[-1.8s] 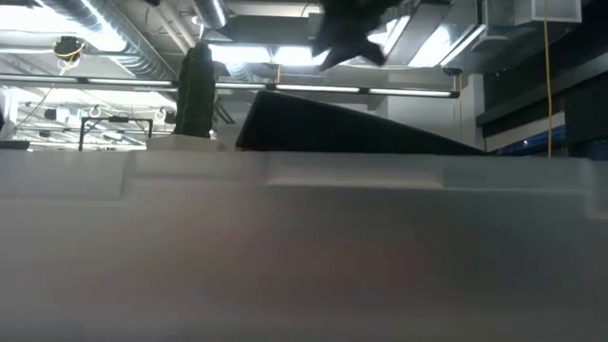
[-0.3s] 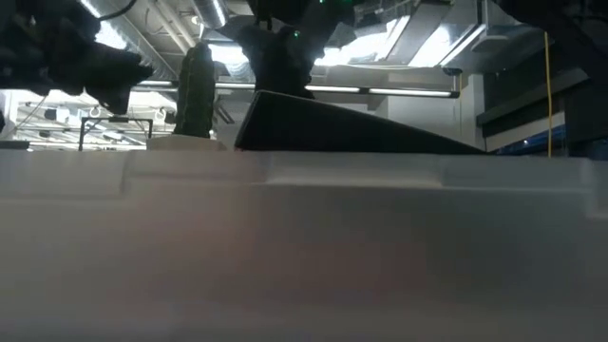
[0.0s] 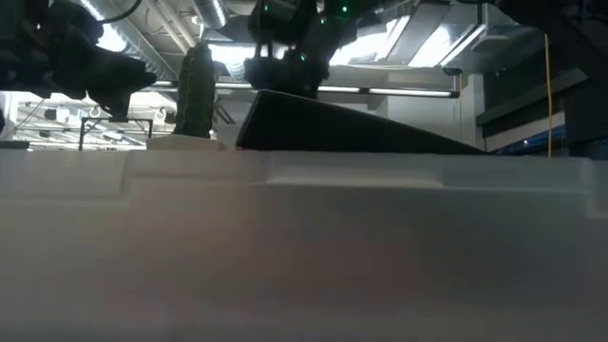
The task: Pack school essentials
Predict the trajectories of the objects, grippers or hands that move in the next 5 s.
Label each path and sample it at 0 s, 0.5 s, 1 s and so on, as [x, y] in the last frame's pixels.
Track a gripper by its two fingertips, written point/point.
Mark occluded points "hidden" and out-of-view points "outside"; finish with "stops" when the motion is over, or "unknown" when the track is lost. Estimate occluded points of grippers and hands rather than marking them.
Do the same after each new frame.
small red object: hidden hidden hidden hidden hidden hidden hidden hidden hidden [365, 35] [363, 66]
robot's right gripper: [262, 147]/[267, 150] [290, 196]/[292, 196] [276, 188]/[284, 191] [264, 188]/[273, 189] [273, 225]/[278, 219] [278, 233]/[280, 232] [275, 219]/[277, 220] [282, 212]/[285, 213] [285, 133]/[287, 137] [312, 78]/[312, 89] [362, 16]/[359, 39]

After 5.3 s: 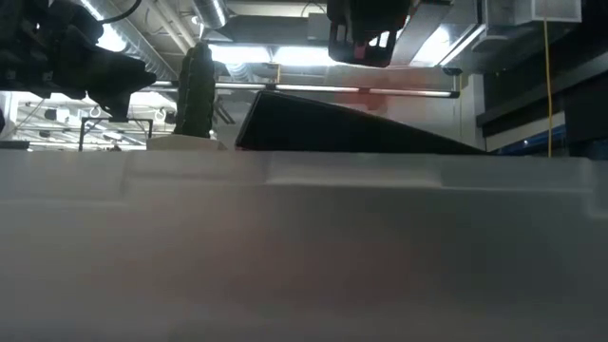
robot's right gripper: [366, 2]/[359, 48] [363, 28]/[359, 67] [344, 52]/[349, 61] [342, 76]/[347, 80] [326, 112]/[340, 120] [338, 171]/[341, 171] [330, 200]/[349, 200] [337, 223]/[359, 218] [336, 232]/[357, 227] [342, 230]/[355, 227] [351, 214]/[357, 213]

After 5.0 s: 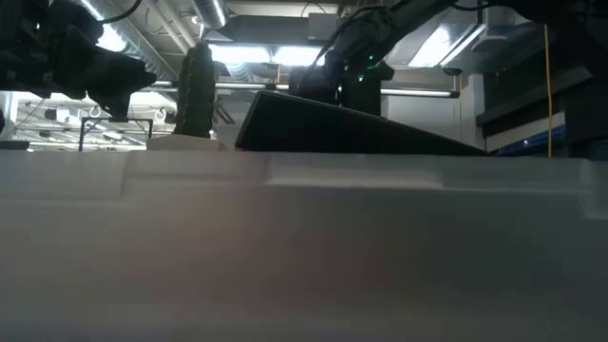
pink patterned flat box: hidden hidden [366, 93] [340, 11] [246, 47] [253, 62] [243, 84] [223, 111] [224, 111] [225, 112] [190, 124]
robot's right gripper: [351, 214]/[357, 213] [359, 168]/[362, 169] [380, 83]/[379, 86] outside [271, 61]/[259, 61] [295, 74]/[274, 72] [341, 69]/[283, 69] [384, 78]/[274, 77] [376, 125]/[324, 120] [324, 97]/[286, 101] [312, 134]/[281, 130]

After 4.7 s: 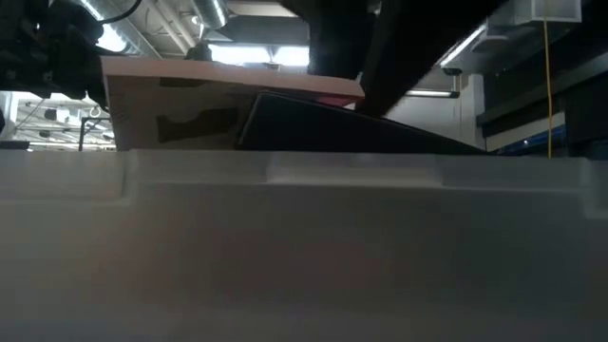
pink patterned flat box: [225, 112] [166, 132] [147, 140] [151, 141] [154, 142] [155, 143] [137, 134] [127, 124] [146, 122] [170, 127] [193, 112]
robot's right gripper: [350, 137]/[308, 131] [285, 115]/[260, 116] [238, 90]/[228, 103] [228, 91]/[227, 108] [316, 113]/[295, 132] [296, 71]/[281, 108] [239, 88]/[242, 123] [199, 133]/[220, 154] [192, 133]/[216, 153] [196, 147]/[215, 158] [216, 155]/[217, 157]

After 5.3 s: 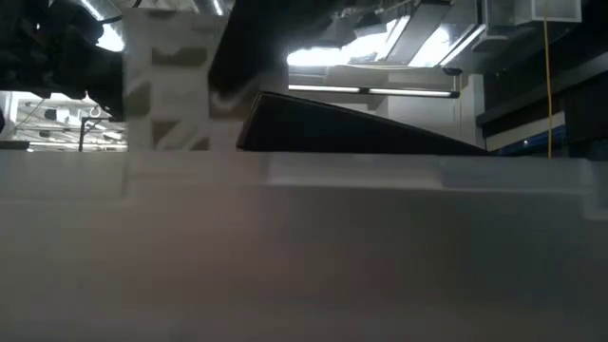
pink patterned flat box: [205, 95] [173, 90] [141, 85] [109, 81] [91, 95] [74, 110] [124, 168] hidden hidden hidden hidden
robot's right gripper: [216, 103]/[217, 104] [196, 12]/[195, 12] [204, 23]/[195, 18] [176, 70]/[167, 64] [149, 103]/[142, 97] [145, 105]/[124, 89] [190, 144]/[145, 113] [289, 185]/[249, 165] [432, 42]/[396, 54] outside outside

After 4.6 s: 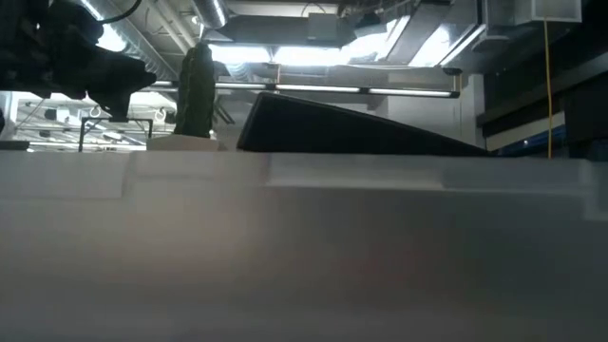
robot's right gripper: outside outside outside outside [533, 46]/[513, 63] [539, 91]/[515, 105] [537, 85]/[512, 97] [522, 91]/[500, 102] stops

